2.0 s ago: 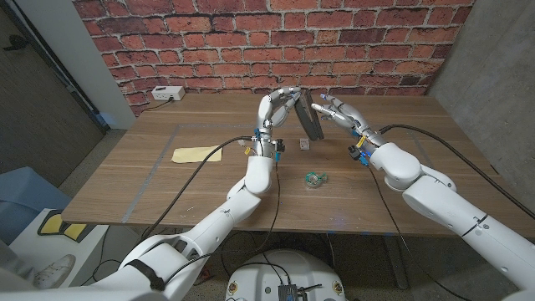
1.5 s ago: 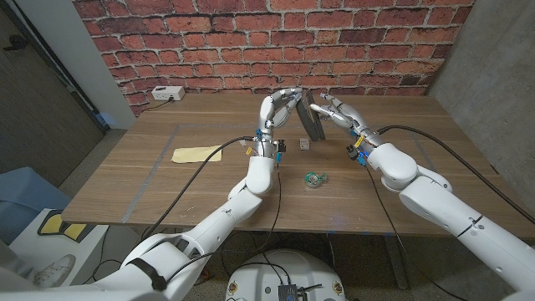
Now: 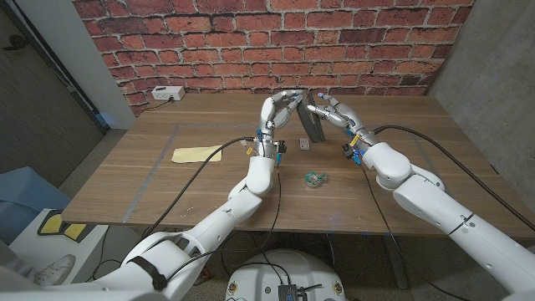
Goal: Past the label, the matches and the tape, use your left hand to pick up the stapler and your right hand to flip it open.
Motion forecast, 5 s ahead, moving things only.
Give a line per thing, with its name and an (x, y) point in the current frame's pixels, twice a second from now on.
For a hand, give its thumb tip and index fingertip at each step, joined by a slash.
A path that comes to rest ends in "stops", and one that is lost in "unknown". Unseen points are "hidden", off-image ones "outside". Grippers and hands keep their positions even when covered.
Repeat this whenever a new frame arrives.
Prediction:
black stapler: (310, 116) (310, 117) (310, 117) (309, 117) (310, 117) (310, 118) (313, 119) (316, 120) (319, 120) (322, 120) (325, 120)
right hand: (308, 107)/(318, 94) (308, 108)/(318, 95) (308, 109)/(317, 96) (307, 110)/(317, 96) (307, 111)/(315, 98) (306, 111)/(314, 100) (308, 110)/(315, 101) (310, 109)/(317, 102) (313, 110)/(319, 102) (317, 110)/(321, 100) (319, 109)/(322, 101)

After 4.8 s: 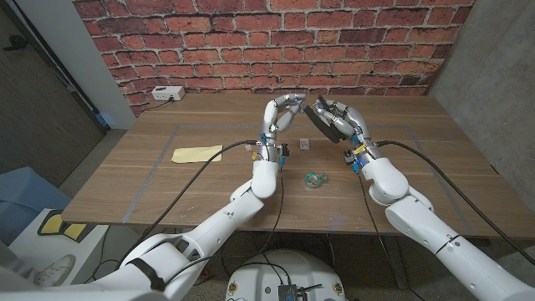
robot's left hand: (303, 98) (304, 98) (303, 97) (304, 94) (307, 96) (309, 95) (308, 101) (309, 103) (313, 107) stops
robot's right hand: (318, 111) (320, 110) (318, 103) (318, 102) (317, 100) (314, 101) (313, 99) (313, 105) (314, 105) (315, 103) (316, 100)

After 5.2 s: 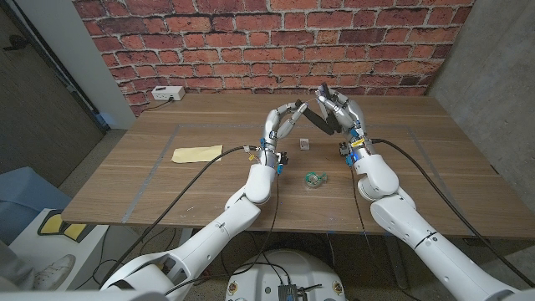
black stapler: (323, 114) (322, 112) (321, 111) (321, 110) (321, 109) (321, 107) (320, 106) (319, 105) (317, 104) stops
left hand: (305, 105)/(299, 105) (303, 105)/(297, 105) (302, 105)/(294, 105) (300, 105)/(292, 105) (298, 106)/(291, 106) (296, 106)/(289, 106) (293, 106)/(286, 106) (289, 105)/(283, 105) (284, 104)/(278, 105) (281, 103)/(273, 105) (279, 102)/(271, 103)
right hand: (319, 98)/(325, 90) (322, 94)/(328, 88) (325, 92)/(330, 85) (327, 89)/(331, 82) (329, 87)/(334, 81) (331, 86)/(336, 80) (334, 85)/(339, 80) (338, 84)/(342, 79) stops

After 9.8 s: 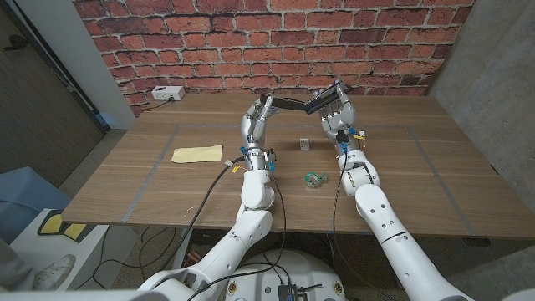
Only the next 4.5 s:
black stapler: (305, 100) (304, 100) (304, 100) (302, 97) (295, 95) (289, 93) stops
left hand: (271, 98)/(263, 99) (269, 98)/(262, 99) (269, 97)/(262, 98) (267, 95)/(260, 96) (260, 93)/(253, 94) (253, 90)/(246, 92) stops
right hand: (338, 86)/(342, 84) (338, 87)/(342, 84) (339, 86)/(343, 84) (340, 87)/(343, 84) (334, 87)/(337, 85) (328, 88)/(331, 85) stops

